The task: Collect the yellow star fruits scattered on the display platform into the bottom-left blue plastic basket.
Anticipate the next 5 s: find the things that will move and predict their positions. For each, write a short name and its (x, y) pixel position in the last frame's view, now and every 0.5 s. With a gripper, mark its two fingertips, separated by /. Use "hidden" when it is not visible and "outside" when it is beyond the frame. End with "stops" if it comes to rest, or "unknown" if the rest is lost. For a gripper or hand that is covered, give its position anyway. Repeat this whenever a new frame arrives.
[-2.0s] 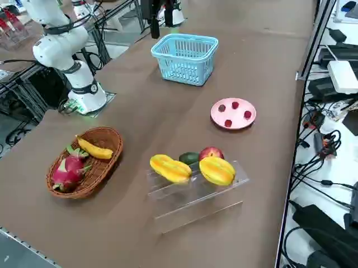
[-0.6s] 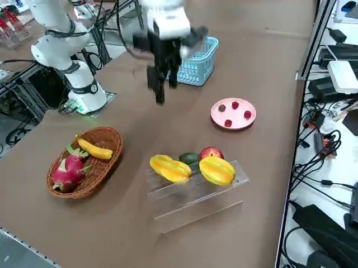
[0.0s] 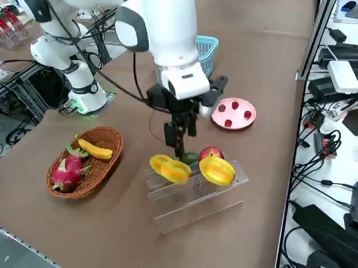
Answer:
large yellow star fruit: (217, 170) (217, 170) (217, 170) (217, 170) (218, 170) (219, 170) (219, 170) (220, 169) (212, 133) (205, 98) (197, 73)
gripper: (180, 156)/(193, 136) (192, 170)/(205, 148) (196, 181)/(210, 157) (201, 182)/(215, 159) (207, 182)/(220, 159) (213, 179)/(224, 159) (216, 177)/(224, 162) (216, 177)/(224, 162) (208, 172)/(216, 157) (196, 128)/(206, 114) (200, 51)/(211, 43)

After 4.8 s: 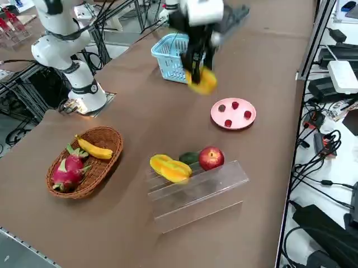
large yellow star fruit: (201, 80) (192, 66) (184, 52) (178, 44) (178, 52) (179, 60) (179, 64) stops
gripper: (197, 84)/(208, 73) (198, 34)/(208, 28) (189, 29)/(197, 25) (172, 45)/(180, 41) (169, 44)/(182, 38) (176, 43)/(191, 36) (162, 69)/(180, 59) (127, 130)/(146, 113) (134, 175)/(150, 154) (147, 180)/(161, 159) (157, 182)/(171, 160)

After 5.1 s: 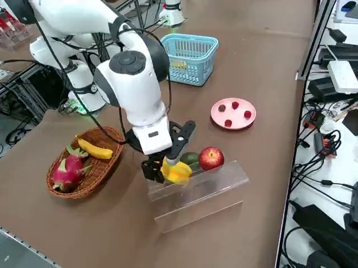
yellow star fruit: (176, 171) (176, 171) (176, 171) (176, 171) (177, 171) (178, 171) (173, 164) (172, 139) (176, 95) (180, 52) (181, 49)
gripper: (160, 182)/(174, 160) (170, 180)/(183, 159) (173, 178)/(185, 158) (174, 178)/(185, 159) (176, 178)/(185, 163) (181, 174)/(184, 169) (178, 170)/(180, 165) (173, 141)/(176, 137) (187, 85)/(190, 82) (186, 46)/(189, 44) (181, 37)/(184, 36)

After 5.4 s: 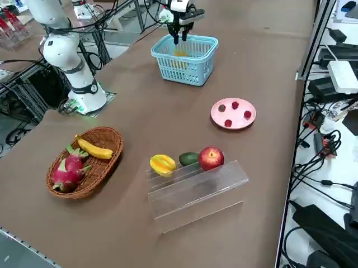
yellow star fruit: (180, 56) (180, 61) (180, 65) (180, 70) stops
gripper: (178, 43)/(184, 40) (177, 40)/(193, 33) (163, 59)/(181, 51) (149, 112)/(165, 98) (141, 156)/(156, 139) (142, 164)/(157, 147) (137, 167)/(154, 150) (140, 168)/(156, 152) (147, 173)/(162, 156) (151, 174)/(166, 156) (156, 173)/(171, 157)

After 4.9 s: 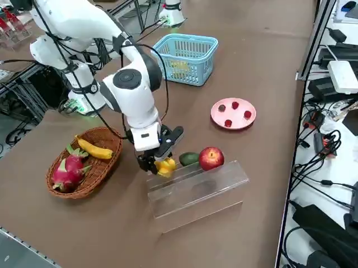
yellow star fruit: (163, 165) (162, 164) (160, 164) (158, 151) (152, 98) (166, 53) (180, 38) (187, 51) (189, 64) (190, 70) (190, 70)
gripper: (155, 174)/(170, 157) (161, 172)/(170, 161) (165, 168)/(168, 164) (156, 160)/(159, 156) (147, 105)/(151, 102) (172, 39)/(175, 37) (183, 35)/(186, 33) (186, 41)/(191, 39) (188, 39)/(203, 32) (189, 32)/(206, 23) (173, 29)/(188, 19)

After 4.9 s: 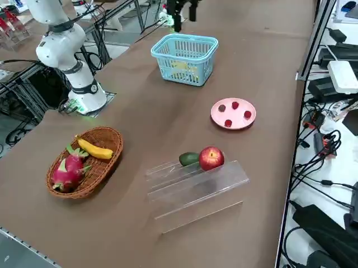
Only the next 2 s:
gripper: (177, 31)/(193, 21) (163, 23)/(178, 12) (155, 19)/(170, 8) (160, 15)/(173, 6) (160, 16)/(174, 6)

